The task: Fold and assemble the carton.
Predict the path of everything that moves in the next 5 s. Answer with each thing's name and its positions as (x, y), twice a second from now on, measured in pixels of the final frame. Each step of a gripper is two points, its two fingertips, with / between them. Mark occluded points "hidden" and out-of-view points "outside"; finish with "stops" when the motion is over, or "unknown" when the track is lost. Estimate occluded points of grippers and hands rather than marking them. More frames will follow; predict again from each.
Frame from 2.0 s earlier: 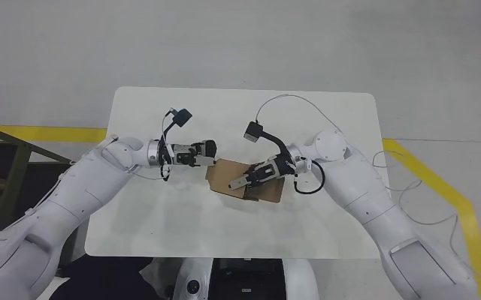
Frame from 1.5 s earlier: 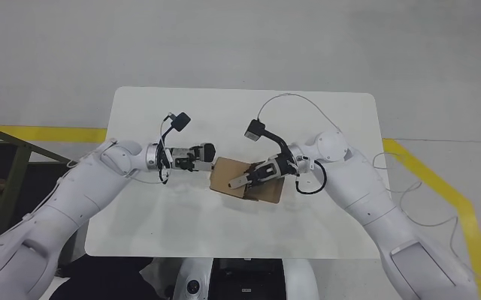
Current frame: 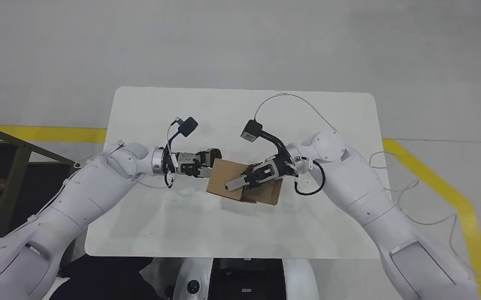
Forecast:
brown cardboard carton: (243, 181) (244, 182) (244, 182) (244, 182) (245, 182) (245, 181) (244, 182) (243, 183) (247, 182) (254, 179) (259, 177)
robot's left gripper: (221, 157)/(218, 176) (224, 157)/(220, 177) (224, 158)/(220, 178) (226, 160)/(222, 180) (229, 160)/(225, 181) (224, 158)/(220, 178) (221, 160)/(218, 178) (226, 162)/(221, 178) (216, 155)/(212, 170) (207, 136)/(205, 162) (201, 137)/(208, 180)
robot's right gripper: (226, 188)/(226, 188) (226, 188)/(226, 188) (226, 188)/(226, 188) (227, 188)/(227, 188) (227, 188)/(227, 188) (227, 187)/(227, 187) (226, 187)/(226, 187) (226, 190)/(226, 190) (228, 189)/(228, 189) (238, 189)/(238, 189) (241, 181)/(241, 181)

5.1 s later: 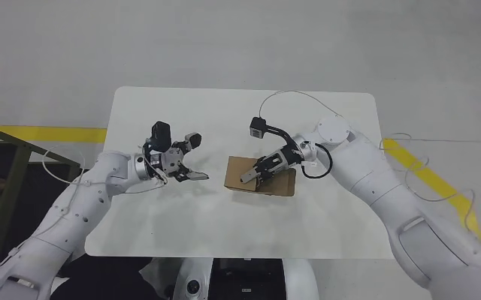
robot's left gripper: (201, 136)/(208, 179) (201, 133)/(212, 176) (195, 139)/(206, 177) (197, 142)/(207, 179) (198, 142)/(208, 180) (206, 146)/(215, 188) (222, 158)/(229, 201) (228, 161)/(235, 204) (229, 157)/(235, 198) (235, 159)/(239, 201) (236, 157)/(240, 199)
robot's right gripper: (241, 181)/(241, 181) (242, 184)/(242, 184) (239, 184)/(239, 184) (239, 182)/(240, 183) (243, 168)/(257, 179) (253, 161)/(259, 166) (263, 168)/(267, 169) (270, 177)/(273, 172) stops

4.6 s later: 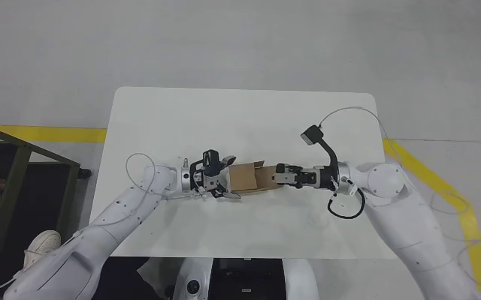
brown cardboard carton: (255, 178) (255, 177) (256, 177) (257, 177) (257, 175) (256, 171) (256, 169) (255, 166) (254, 166) (253, 172) (253, 175)
robot's left gripper: (235, 157)/(240, 199) (236, 157)/(240, 198) (238, 161)/(242, 193) (237, 159)/(241, 195) (237, 158)/(241, 195) (237, 158)/(242, 196) (237, 157)/(242, 192) (237, 158)/(242, 188) (228, 151)/(236, 191) (225, 153)/(233, 193) (229, 153)/(234, 194)
robot's right gripper: (274, 179)/(272, 173) (273, 175)/(269, 171) (274, 177)/(271, 177) (269, 191)/(271, 197) (264, 197)/(264, 197) (266, 185)/(266, 185) (272, 175)/(272, 175) (272, 170)/(272, 170) (275, 160)/(275, 160) (265, 178)/(265, 178) (267, 177)/(267, 178)

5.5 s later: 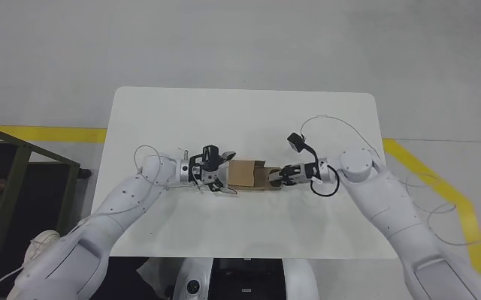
robot's left gripper: (235, 153)/(236, 195) (240, 159)/(241, 186) (240, 158)/(241, 184) (241, 159)/(242, 185) (241, 158)/(243, 184) (241, 160)/(242, 185) (240, 160)/(242, 186) (239, 157)/(241, 183) stops
robot's right gripper: (267, 178)/(267, 178) (269, 182)/(270, 183) (267, 194)/(267, 194) (259, 182)/(259, 182) (254, 178)/(254, 178) (275, 155)/(275, 155) (259, 167)/(259, 168) (261, 161)/(261, 161) (264, 174)/(264, 174) (249, 174)/(249, 175) (266, 166)/(266, 166)

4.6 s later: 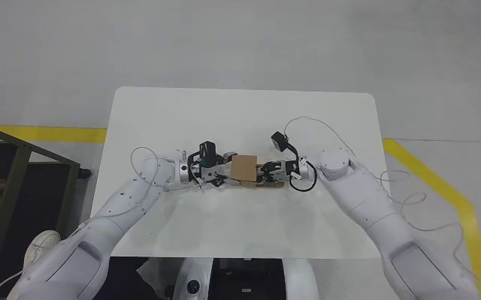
robot's right gripper: (249, 174)/(249, 174) (274, 164)/(274, 164) (281, 174)/(285, 176) (278, 172)/(285, 176) (270, 173)/(275, 176) (260, 168)/(264, 170) (259, 168)/(262, 172) (261, 171)/(261, 172) (261, 169)/(261, 170) (260, 169)/(261, 170) (280, 164)/(283, 166)

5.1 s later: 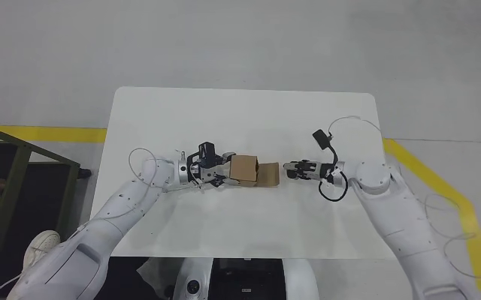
robot's right gripper: (283, 165)/(286, 168) (280, 175)/(283, 178) (268, 173)/(271, 176) (261, 172)/(264, 174) (257, 171)/(261, 175) (259, 170)/(263, 173) (260, 170)/(264, 174) (259, 170)/(263, 173) (255, 169)/(259, 171) (256, 167)/(260, 169) (258, 171)/(258, 171)

